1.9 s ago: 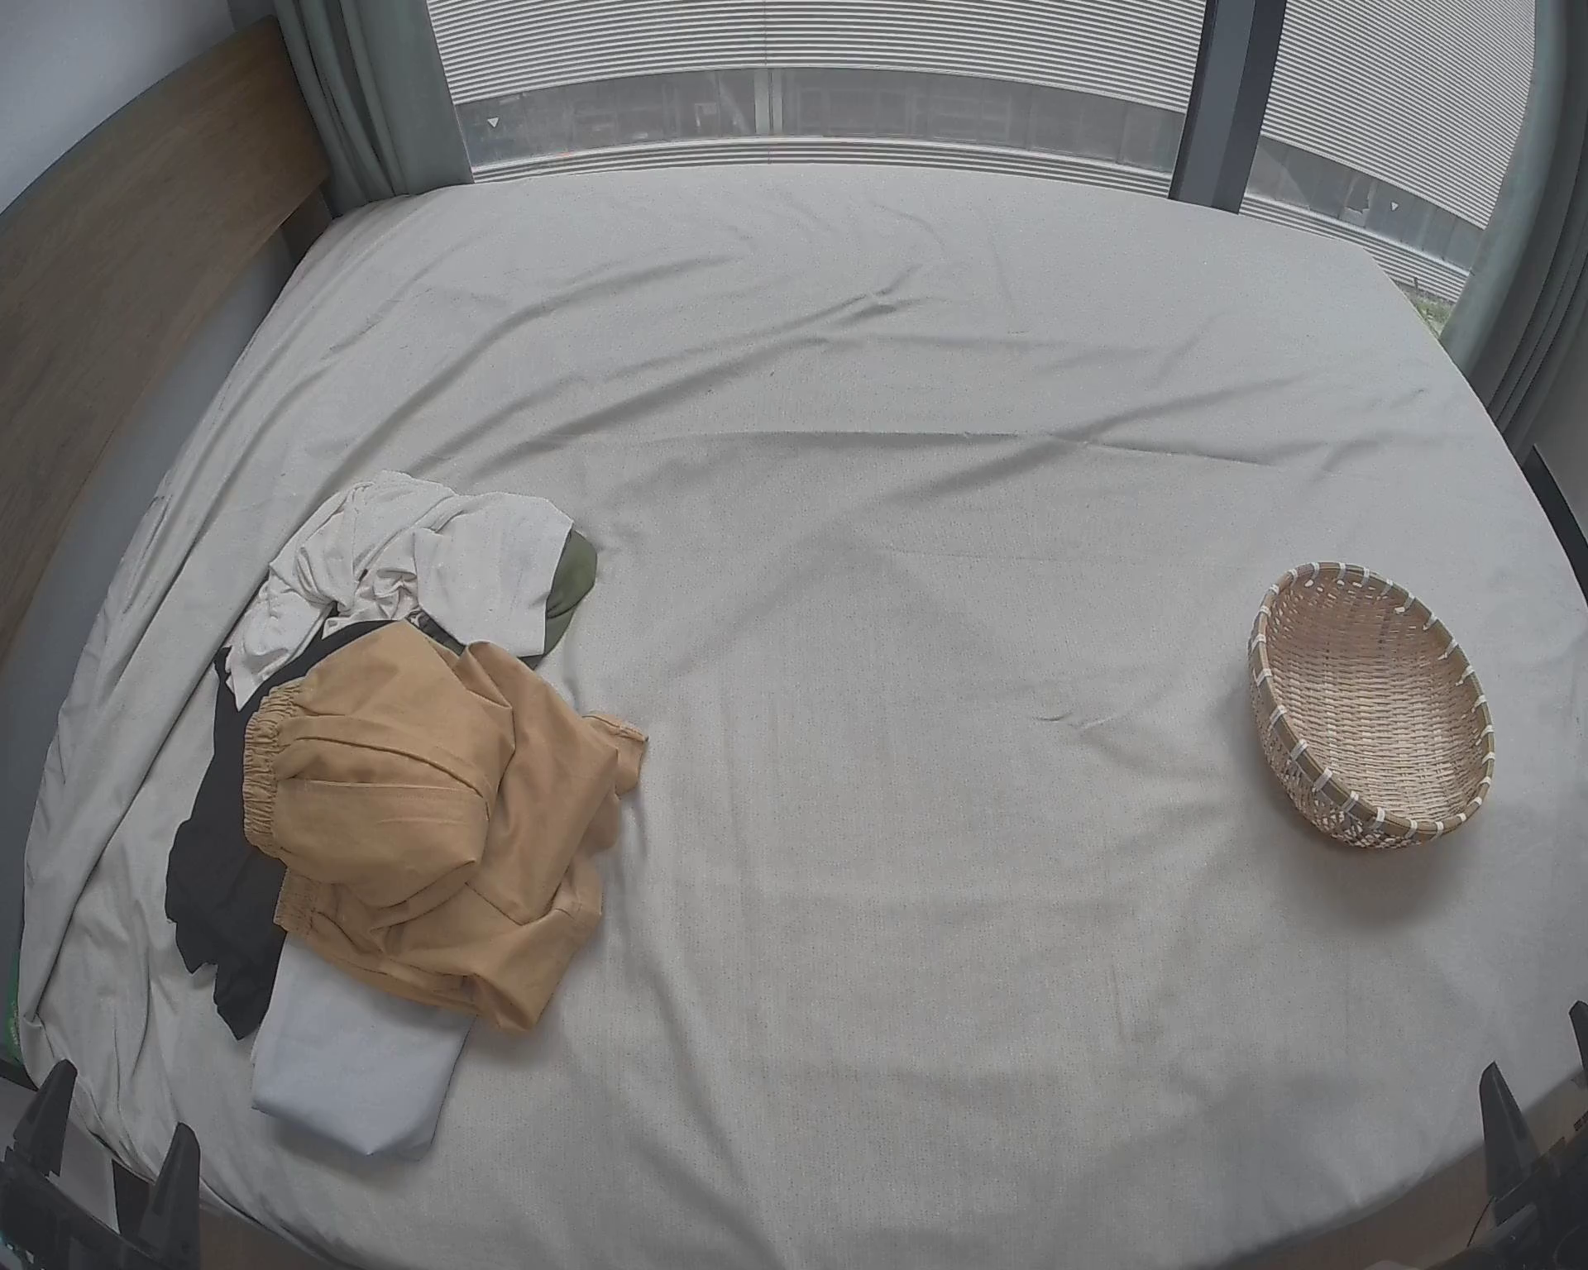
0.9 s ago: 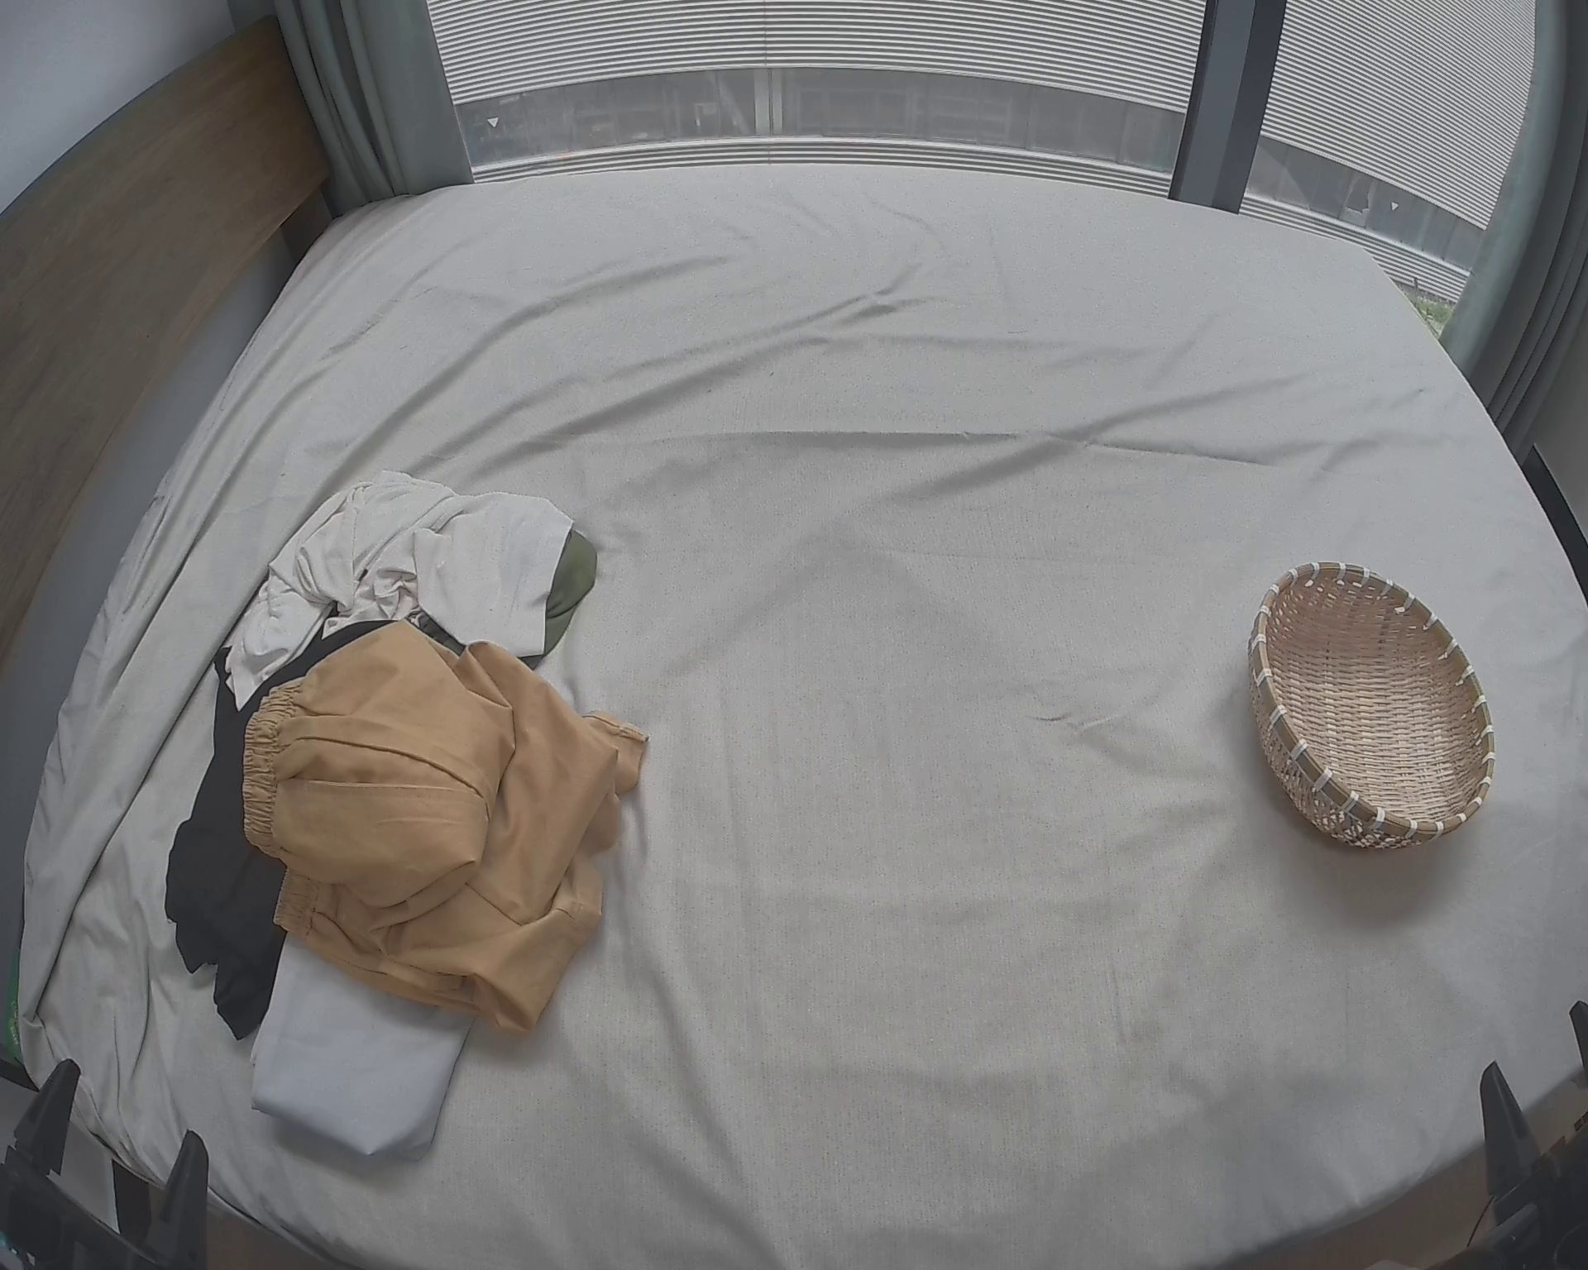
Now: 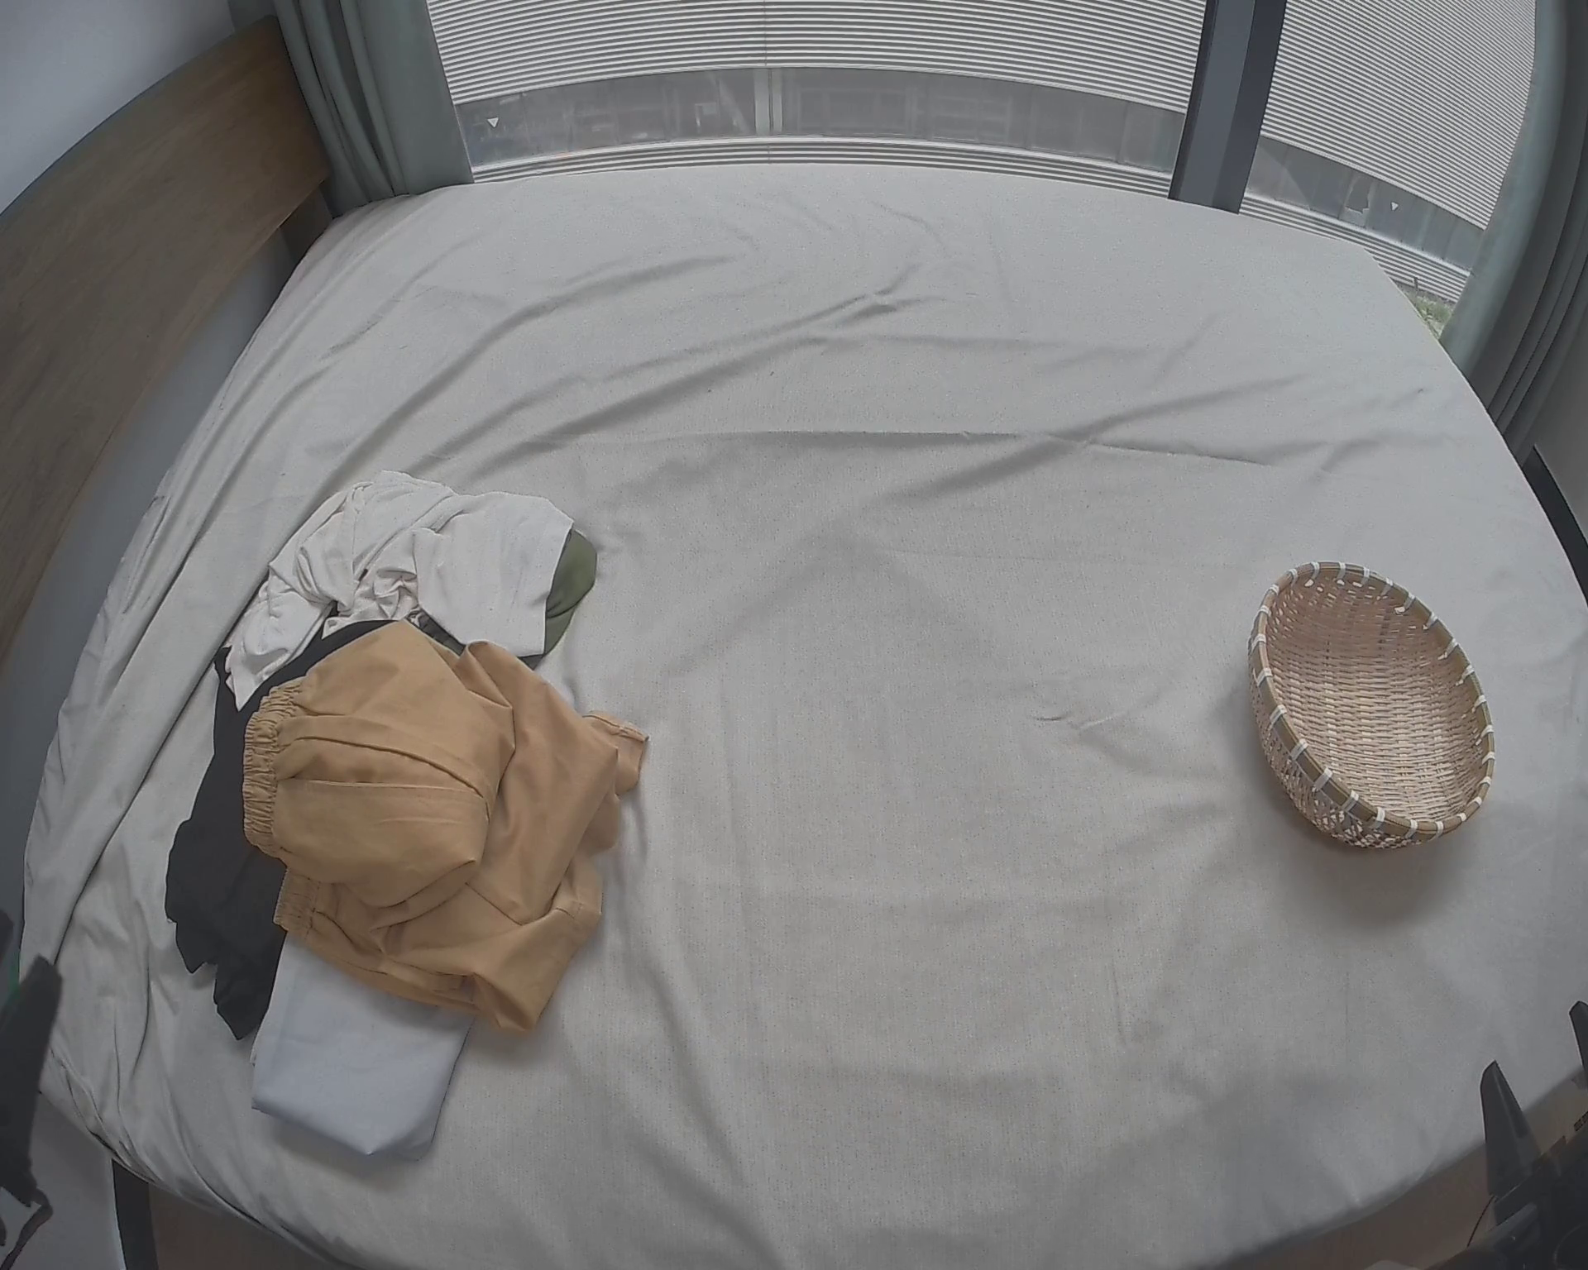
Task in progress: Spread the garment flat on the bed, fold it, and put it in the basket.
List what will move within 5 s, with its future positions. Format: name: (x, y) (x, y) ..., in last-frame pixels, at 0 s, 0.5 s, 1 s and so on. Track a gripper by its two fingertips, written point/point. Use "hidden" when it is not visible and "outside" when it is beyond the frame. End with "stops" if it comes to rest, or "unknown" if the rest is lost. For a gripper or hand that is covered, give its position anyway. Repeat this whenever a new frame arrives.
tan drawstring shorts: (437, 821) (437, 821) (437, 821) (437, 821) (437, 821) (437, 821) (437, 821) (437, 821) (449, 811) (541, 821) (682, 869)
robot's left gripper: (27, 918)/(67, 964) (229, 998)/(298, 1004) (322, 978)/(411, 961) (362, 997)/(451, 972) (396, 1015)/(484, 993) (426, 1029)/(515, 1011) (437, 1022)/(525, 1003) (450, 976)/(530, 957) (525, 940)/(534, 937) (653, 924)/(662, 922) (829, 966)/(840, 967)

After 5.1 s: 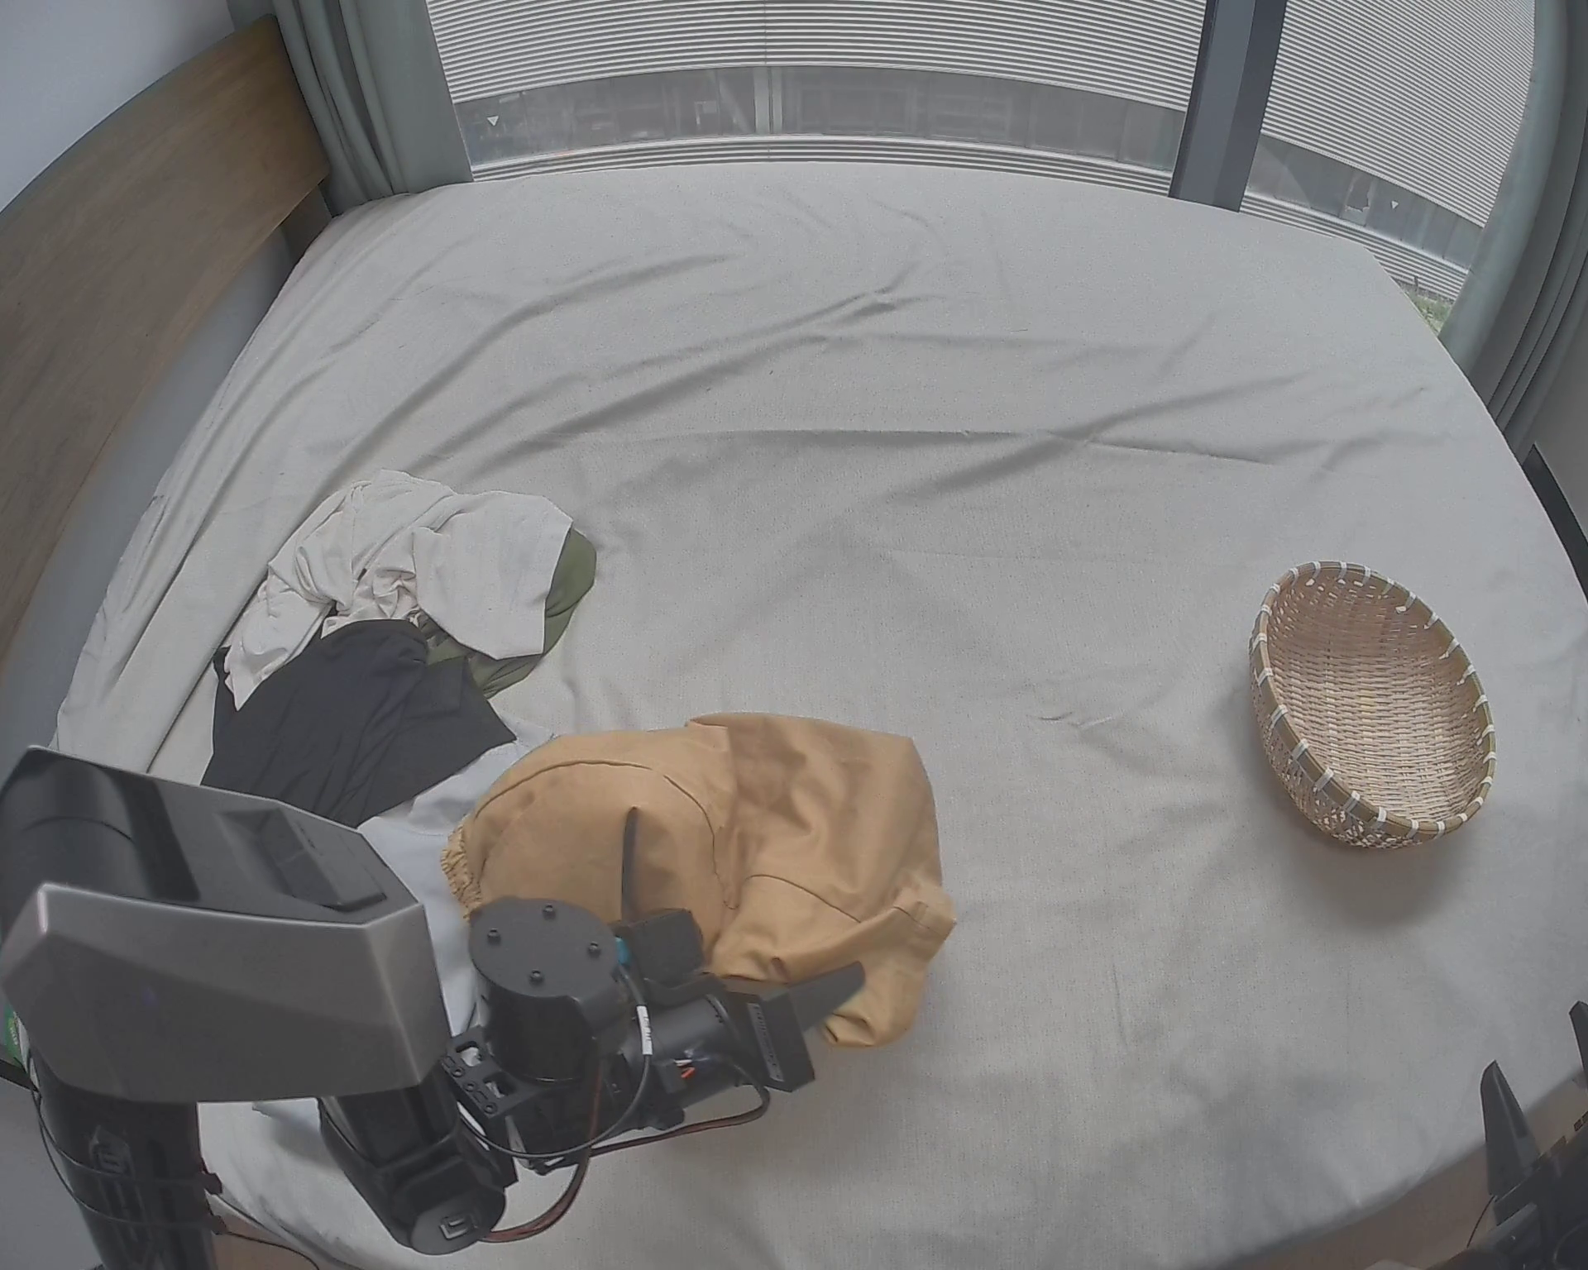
tan drawstring shorts: (710, 878) (787, 913) (784, 923) (794, 938) (794, 938) (794, 938) (794, 938) (800, 936) stops
robot's left gripper: (857, 972)/(868, 973) (935, 999)/(947, 1001) (872, 1023)/(985, 1041) (755, 1091)/(873, 1122) (560, 976)/(658, 972) (501, 982)/(592, 963) (550, 940)/(639, 917) (578, 876)/(660, 837) (604, 865)/(688, 827) (623, 896)/(720, 880) (655, 838)/(660, 837)

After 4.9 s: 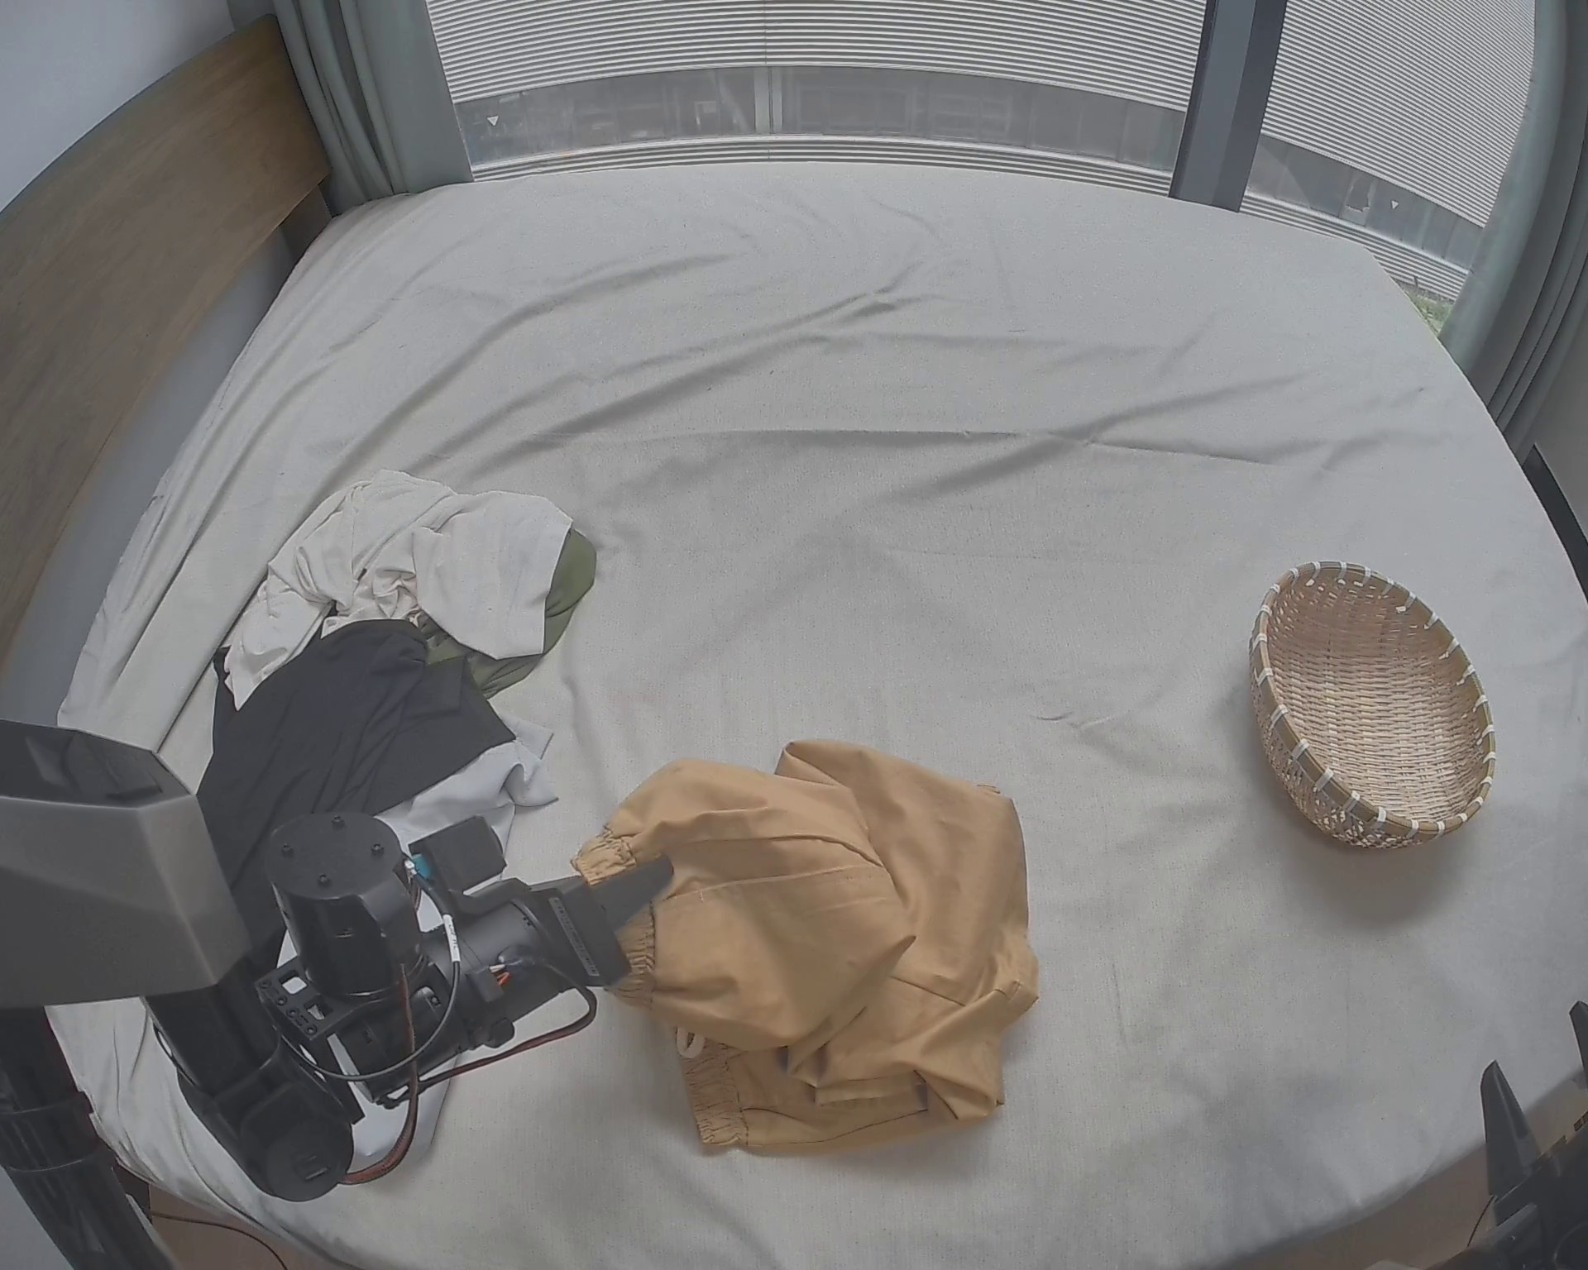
tan drawstring shorts: (811, 938) (805, 908) (789, 900) (789, 900) (789, 898) (789, 897) (787, 894) (777, 889) stops
robot's left gripper: (659, 858)/(664, 857) (610, 693)/(614, 691) (577, 730)/(581, 729) (574, 717)/(579, 716) (576, 710)/(581, 709) (580, 712)/(585, 711) (579, 700)/(584, 699) (549, 679)/(554, 678) (547, 687)/(551, 686) stops
robot's right gripper: (1499, 1057)/(1580, 1001) (1499, 1058)/(1580, 1001) (1499, 1057)/(1579, 1002) (1560, 1001)/outside (1557, 925)/(1576, 893) (1375, 816)/(1408, 826) (1180, 888)/(1240, 912) (1063, 984)/(1134, 1012) (996, 1004)/(1069, 1036) (963, 949)/(1029, 989) (951, 940)/(1011, 985)

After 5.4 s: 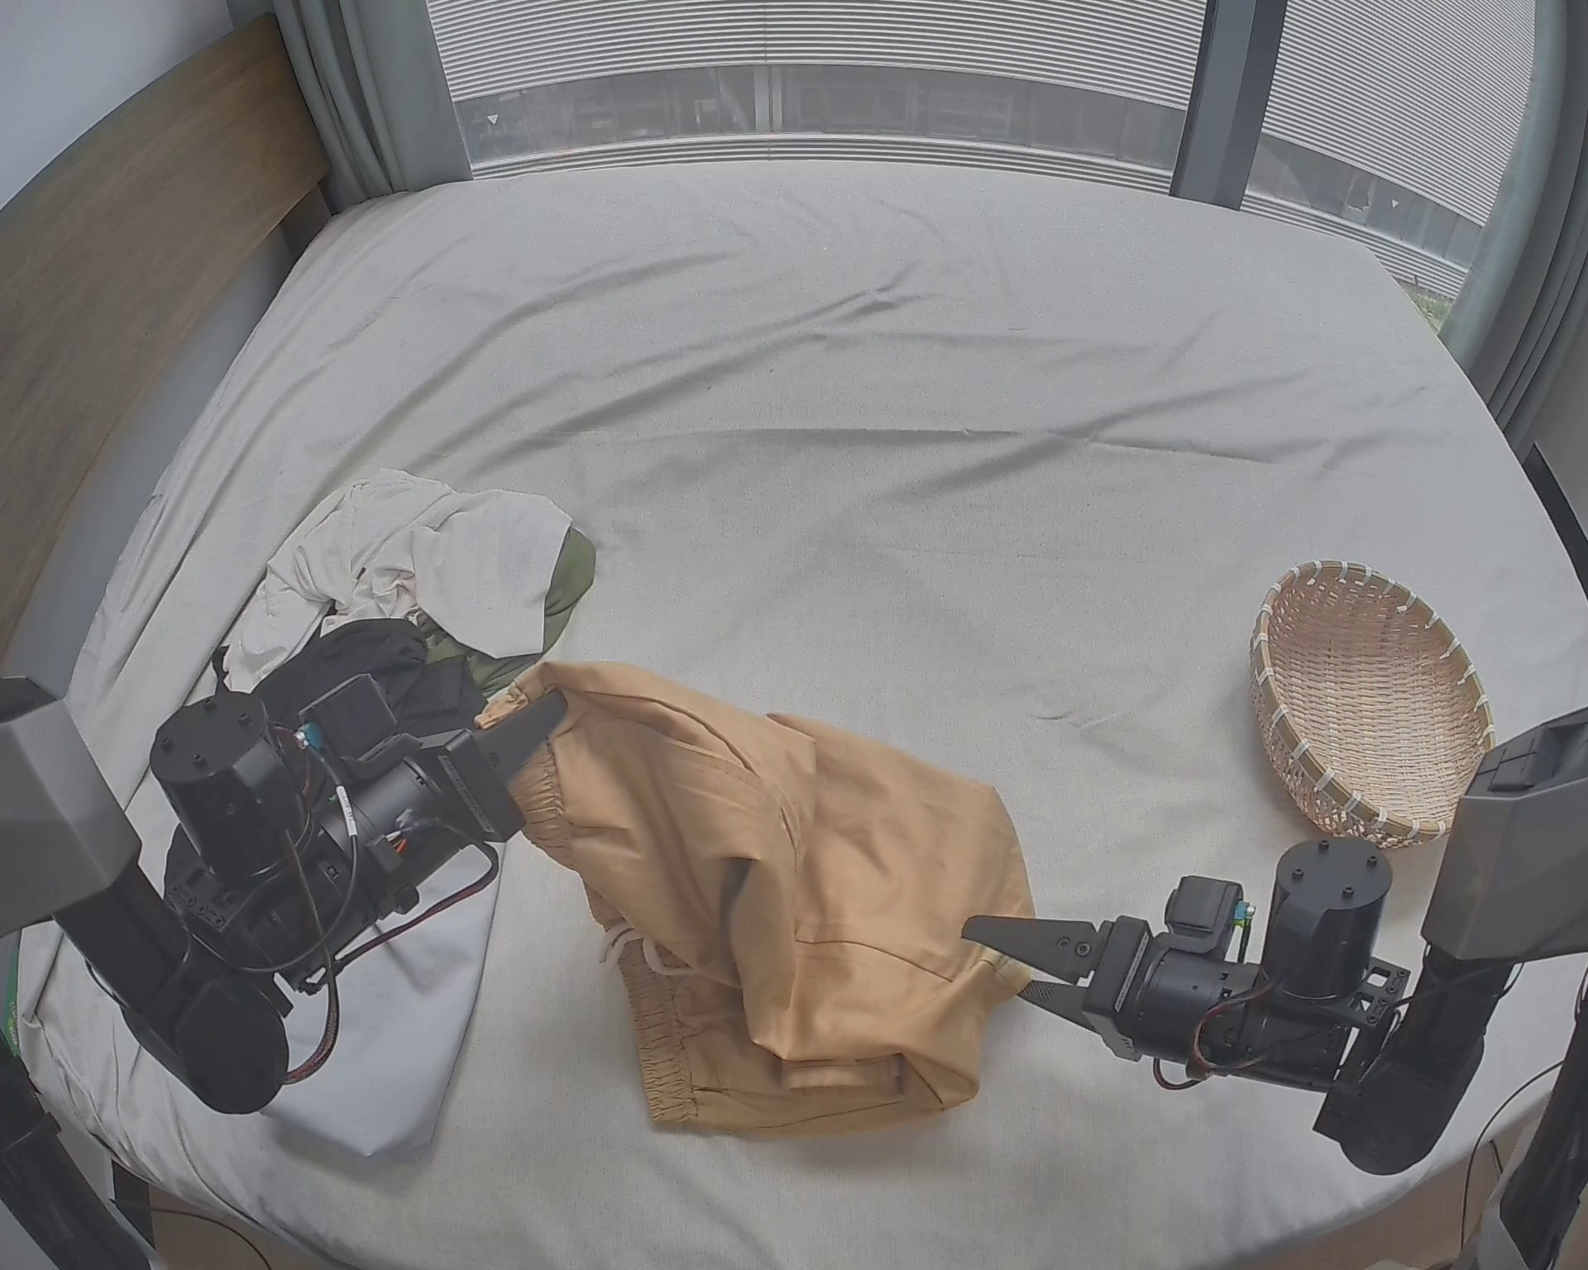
robot's right gripper: (971, 919)/(1020, 975) (957, 895)/(1004, 951) (997, 917)/(1000, 920) (1014, 904)/(1017, 907) (946, 863)/(992, 921) (913, 877)/(963, 931) (998, 857)/(1000, 860) (1031, 858)/(1032, 861) (946, 878)/(992, 933) (935, 863)/(980, 918) (921, 872)/(966, 925)

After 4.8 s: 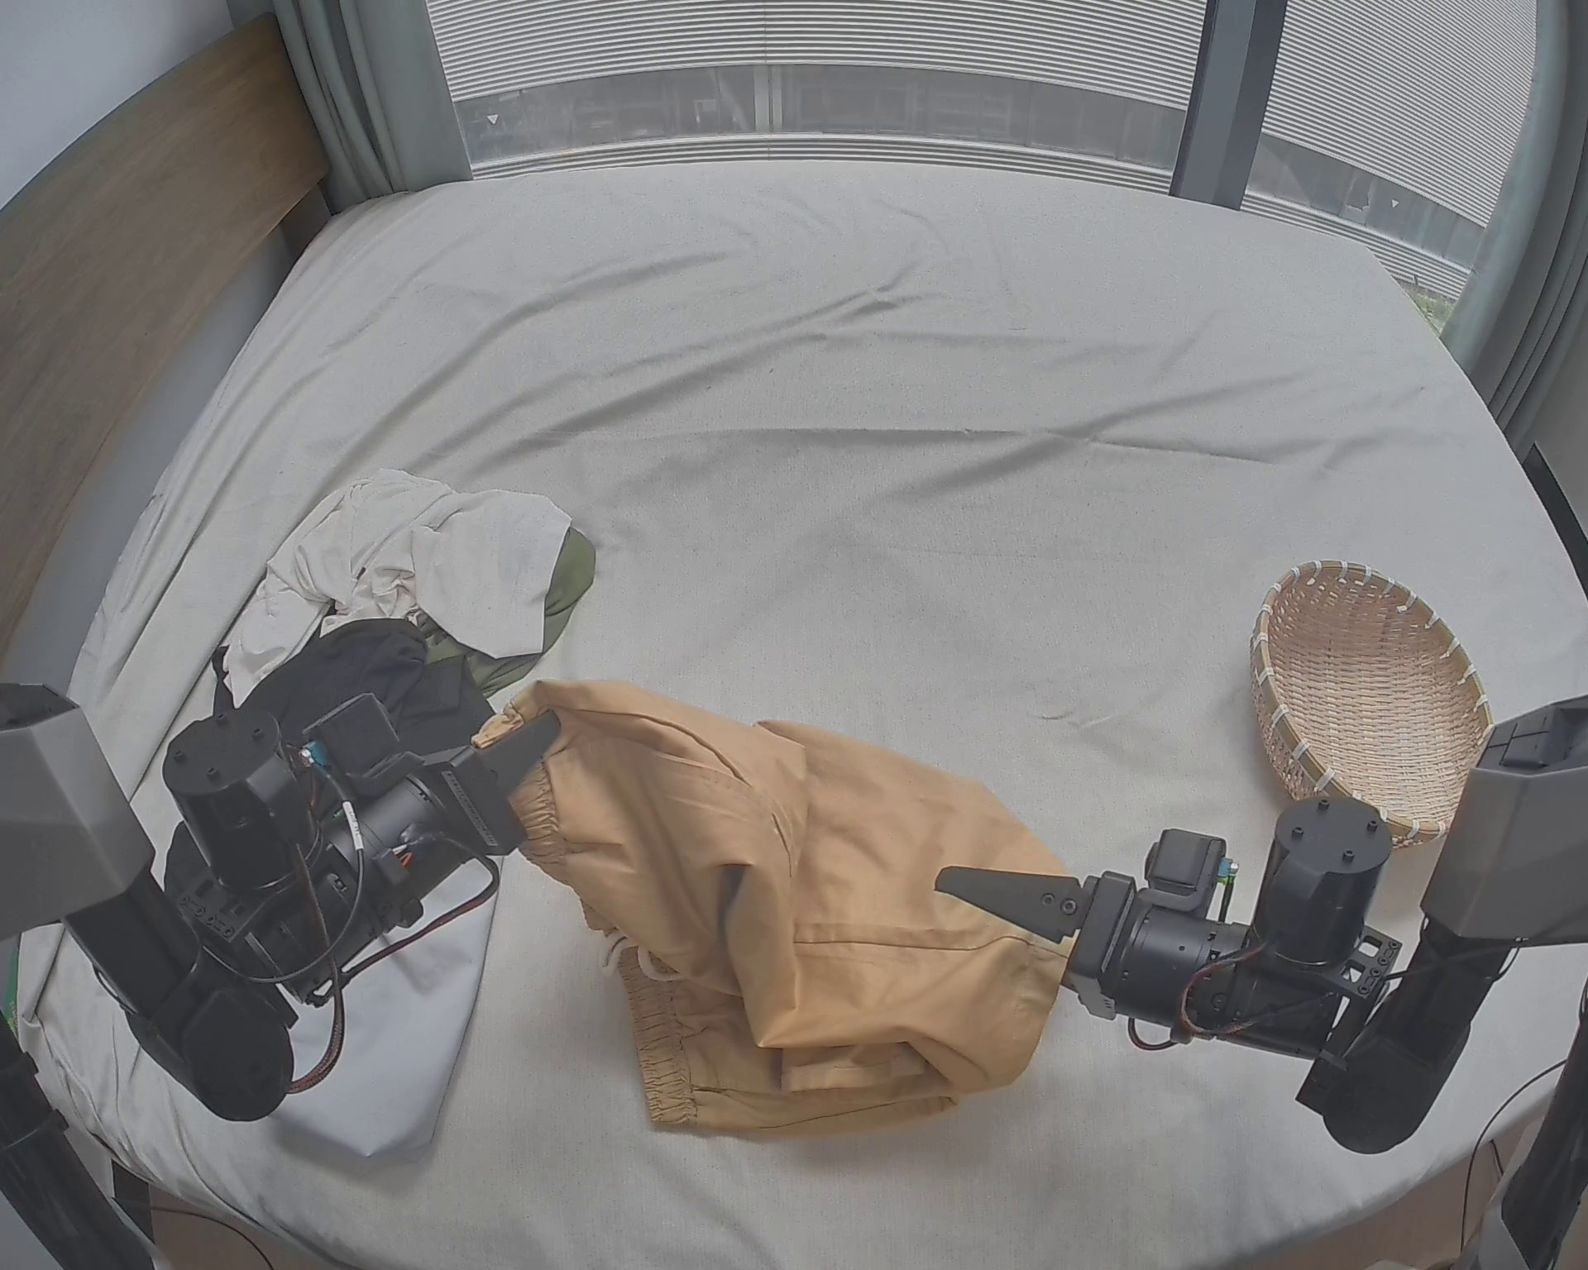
tan drawstring shorts: (782, 898) (777, 900) (787, 898) (816, 838) (829, 783) (834, 777) (837, 784) (839, 781) (839, 769) (841, 742) (840, 729)
robot's left gripper: (547, 720)/(552, 719) (547, 724)/(552, 723) (545, 716)/(550, 715) (568, 624)/(572, 624) (501, 567)/(505, 566) (488, 588)/(491, 587) (471, 605)/(474, 605) (444, 591)/(447, 591) (467, 581)/(471, 580) (488, 541)/(492, 539) (515, 508)/(520, 505)
robot's right gripper: (943, 874)/(987, 928) (902, 885)/(953, 931) (970, 902)/(972, 904) (1136, 781)/(1137, 783) (1256, 684)/(1257, 686) (1286, 644)/(1287, 646) (1310, 608)/(1311, 610) (1321, 584)/(1322, 586) (1295, 549)/(1296, 551) (1246, 476)/(1248, 479) (1213, 460)/(1215, 463)

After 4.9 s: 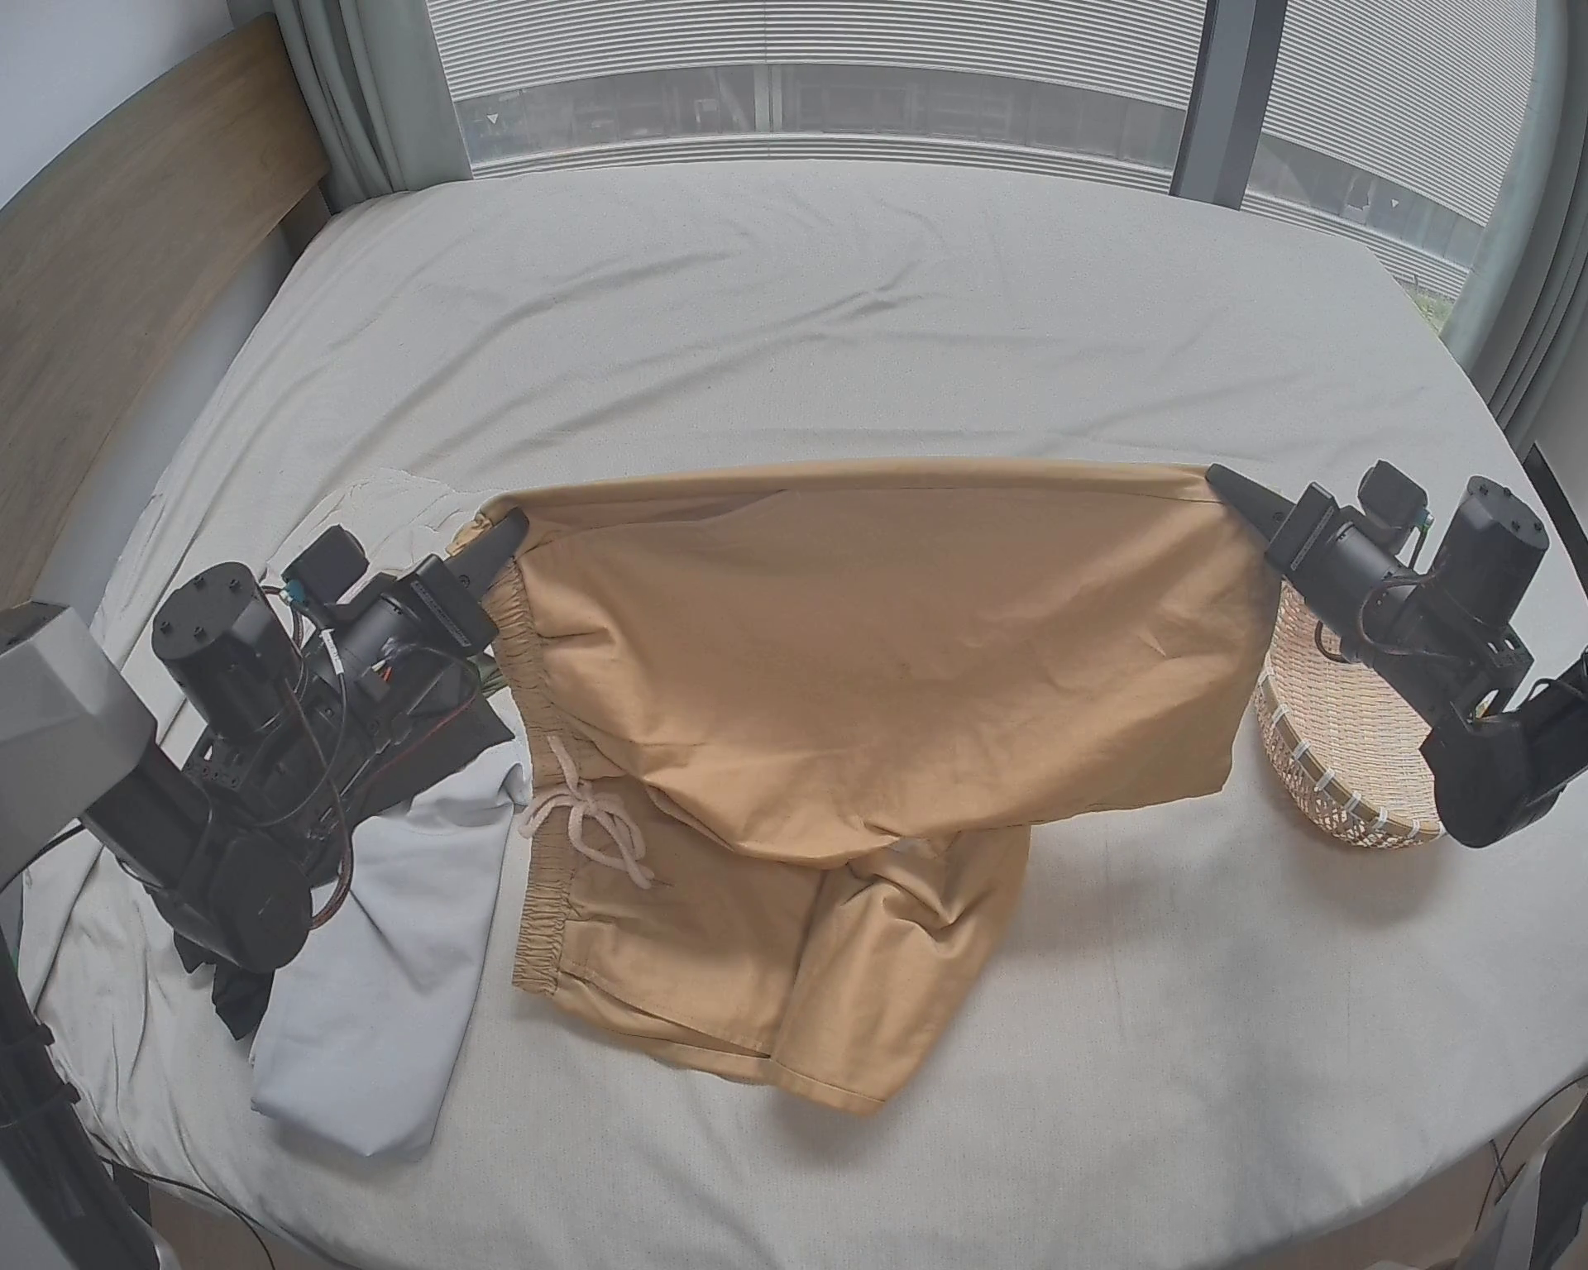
tan drawstring shorts: (841, 729) (836, 727) (831, 734) (824, 751) (818, 768) stops
robot's left gripper: (510, 516)/(514, 514) (539, 504)/(543, 502) (536, 537)/(598, 504) (522, 574)/(601, 532) (474, 683)/(555, 640) (511, 734)/(596, 706) (554, 762)/(646, 744) (552, 769)/(645, 753) stops
robot's right gripper: (1219, 465)/(1222, 468) (1181, 452)/(1184, 455) (1155, 453)/(1176, 472) (1133, 489)/(1191, 531) (1088, 680)/(1153, 706) (1022, 784)/(1095, 797) (976, 788)/(1051, 798) (947, 860)/(1029, 865) (980, 880)/(986, 880) (1017, 905)/(1020, 905) (1007, 872)/(1010, 873)

